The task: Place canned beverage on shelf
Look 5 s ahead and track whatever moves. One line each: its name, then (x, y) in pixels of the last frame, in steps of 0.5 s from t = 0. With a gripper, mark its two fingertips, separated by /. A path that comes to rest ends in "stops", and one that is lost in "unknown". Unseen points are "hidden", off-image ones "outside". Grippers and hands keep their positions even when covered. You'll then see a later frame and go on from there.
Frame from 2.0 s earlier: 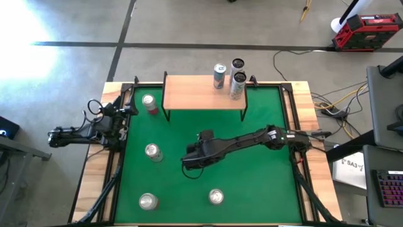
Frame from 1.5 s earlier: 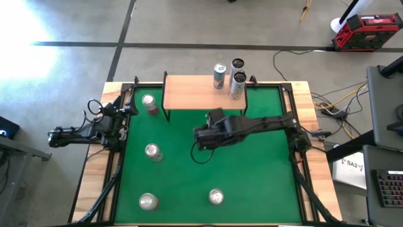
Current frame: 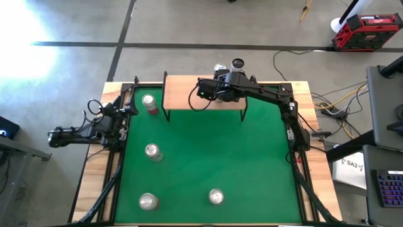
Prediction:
robot's right gripper: (215, 88)/(226, 88) (216, 87)/(226, 87) (216, 87)/(227, 87) (216, 87)/(227, 87) (214, 87)/(226, 87) (213, 86)/(227, 87) (209, 99)/(225, 98) (208, 135)/(224, 134) (220, 175)/(237, 174) (210, 197)/(226, 193) (210, 203)/(225, 196)

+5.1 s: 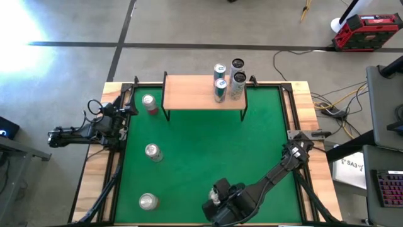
silver can: (216, 197) (215, 197) (209, 175) (204, 153) (198, 131) (199, 130) (199, 129) (199, 131) stops
robot's right gripper: (209, 204)/(223, 196) (211, 206)/(223, 195) (211, 201)/(220, 193) (201, 173)/(211, 167) (193, 138)/(203, 136) (195, 123)/(206, 125) (193, 125)/(204, 125) (192, 128)/(203, 127) (191, 132)/(206, 129) (202, 135)/(214, 129) (218, 135)/(223, 132)

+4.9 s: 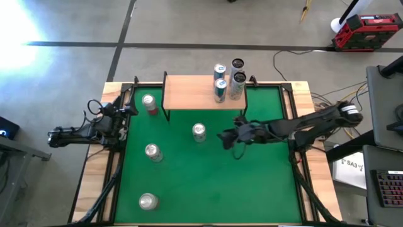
robot's left gripper: (122, 96)/(134, 95) (122, 96)/(134, 95) (122, 96)/(134, 95) (122, 96)/(134, 95) (122, 96)/(134, 95) (122, 96)/(134, 95) (122, 96)/(134, 95) (122, 96)/(134, 95) (122, 96)/(134, 95) (128, 95)/(137, 96) (141, 97)/(150, 100)
robot's right gripper: (216, 134)/(221, 131) (231, 137)/(231, 131) (237, 137)/(237, 130) (237, 134)/(239, 126) (246, 132)/(247, 124) (254, 127)/(256, 119) (256, 124)/(258, 116) stops

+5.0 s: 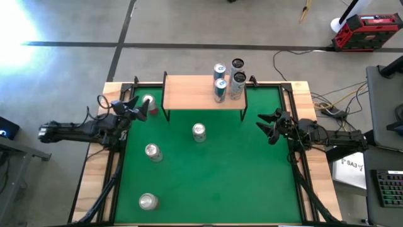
silver and red can: (150, 104) (150, 104) (150, 104) (150, 104) (150, 104) (150, 104) (151, 102) (148, 110) (152, 119) (156, 127) (166, 134)
robot's left gripper: (141, 97)/(150, 100) (137, 106)/(152, 103) (134, 108)/(149, 100) (141, 106)/(154, 97) (146, 107)/(158, 98) (148, 107)/(156, 101) (146, 102)/(156, 103) (145, 105)/(151, 111) (147, 114)/(153, 121) (151, 123)/(157, 130) (161, 131)/(167, 139)

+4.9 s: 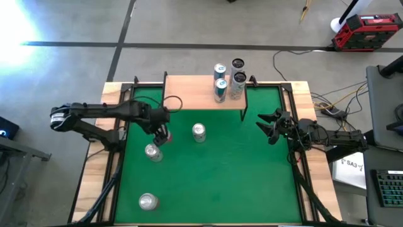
silver and red can: (164, 134) (173, 133) (178, 133) (178, 133) (178, 134) (179, 134) (179, 134) (179, 134) (179, 134) (179, 133) (176, 120)
robot's left gripper: (158, 130)/(164, 139) (168, 133)/(173, 143) (174, 133)/(179, 142) (174, 133)/(180, 142) (172, 130)/(183, 141) (171, 128)/(187, 130) (171, 135)/(187, 131) (175, 136)/(190, 130) (172, 137)/(186, 131) (175, 135)/(186, 133) (172, 120)/(184, 121)

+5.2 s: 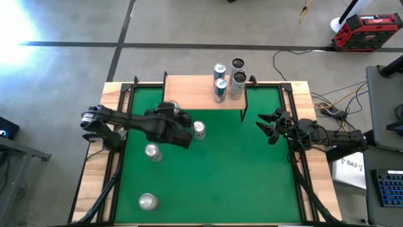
silver and red can: (174, 111) (178, 85) (178, 81) (178, 77) stops
robot's left gripper: (168, 109)/(181, 110) (173, 83)/(185, 84) (177, 75)/(188, 77) (175, 72)/(186, 73) (173, 73)/(184, 73) (170, 75)/(185, 74) (166, 79)/(183, 78) (175, 108)/(192, 111) (186, 124)/(203, 126) (193, 130)/(209, 130) (195, 130)/(210, 129)

